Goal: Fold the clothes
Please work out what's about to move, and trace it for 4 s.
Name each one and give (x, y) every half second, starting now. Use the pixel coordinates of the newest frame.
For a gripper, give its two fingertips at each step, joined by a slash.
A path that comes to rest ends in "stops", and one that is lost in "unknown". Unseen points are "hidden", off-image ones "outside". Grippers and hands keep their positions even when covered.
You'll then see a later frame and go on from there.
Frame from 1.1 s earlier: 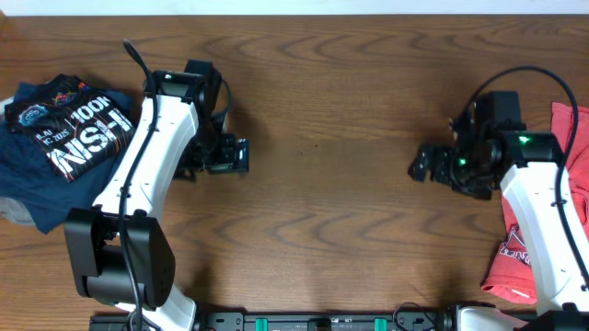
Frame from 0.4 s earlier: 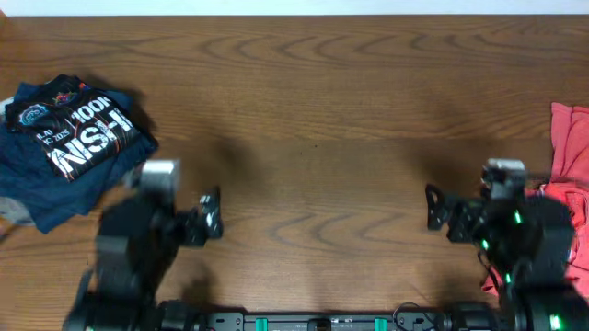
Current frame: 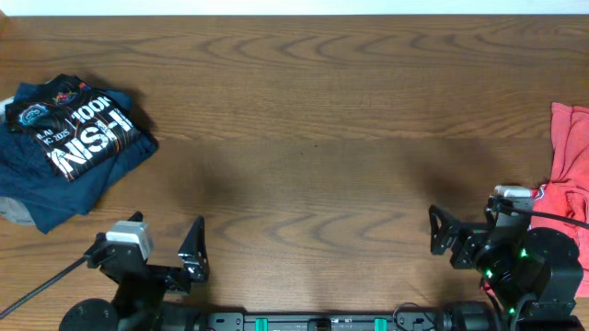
robot's left gripper: (145, 212)/(201, 214) (145, 212)/(200, 214) (145, 212)/(200, 214) (145, 212)/(200, 214) (145, 212)/(200, 214) (145, 212)/(200, 214) (143, 227)/(192, 218) (152, 192)/(196, 183) (150, 191)/(195, 183)
robot's right gripper: (432, 207)/(483, 208) (429, 228)/(478, 230) (428, 198)/(481, 190) (416, 190)/(467, 179) stops

